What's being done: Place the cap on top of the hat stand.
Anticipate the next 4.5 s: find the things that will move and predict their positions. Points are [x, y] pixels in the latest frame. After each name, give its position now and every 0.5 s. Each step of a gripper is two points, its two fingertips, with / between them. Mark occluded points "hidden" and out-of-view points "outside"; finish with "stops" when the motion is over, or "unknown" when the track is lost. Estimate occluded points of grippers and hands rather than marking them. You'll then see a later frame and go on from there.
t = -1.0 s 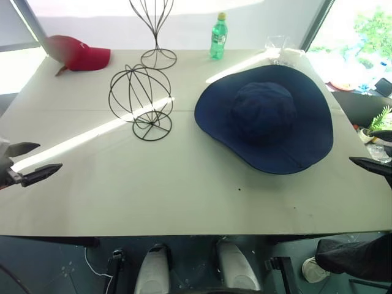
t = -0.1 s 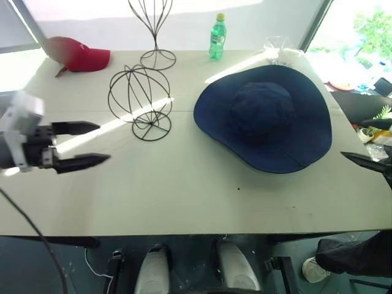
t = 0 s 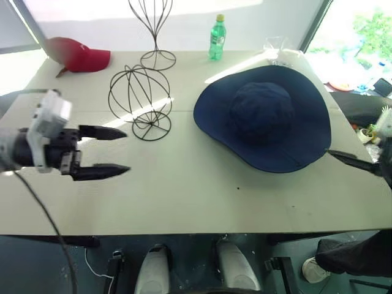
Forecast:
navy wide-brimmed hat: [265, 118] [265, 118] [265, 118] [262, 114] [252, 54] [189, 23] [116, 69] [116, 80] [124, 108] [122, 108]
left gripper: [127, 135]/[130, 168] [162, 130]/[161, 162] [167, 127]/[167, 159] [167, 125]/[168, 157] [140, 107]/[149, 139] [57, 93]/[81, 117] [23, 97]/[53, 119] [20, 92]/[47, 116] [10, 126]/[0, 160] [17, 124]/[0, 159]
right gripper: [326, 150]/[349, 120] [248, 172]/[266, 146] [240, 157]/[256, 140] [248, 146]/[251, 142] [252, 80]/[254, 77] [181, 35]/[182, 32] [169, 78]/[168, 74] [171, 103]/[170, 100] [173, 129]/[172, 126] [168, 128]/[167, 125]

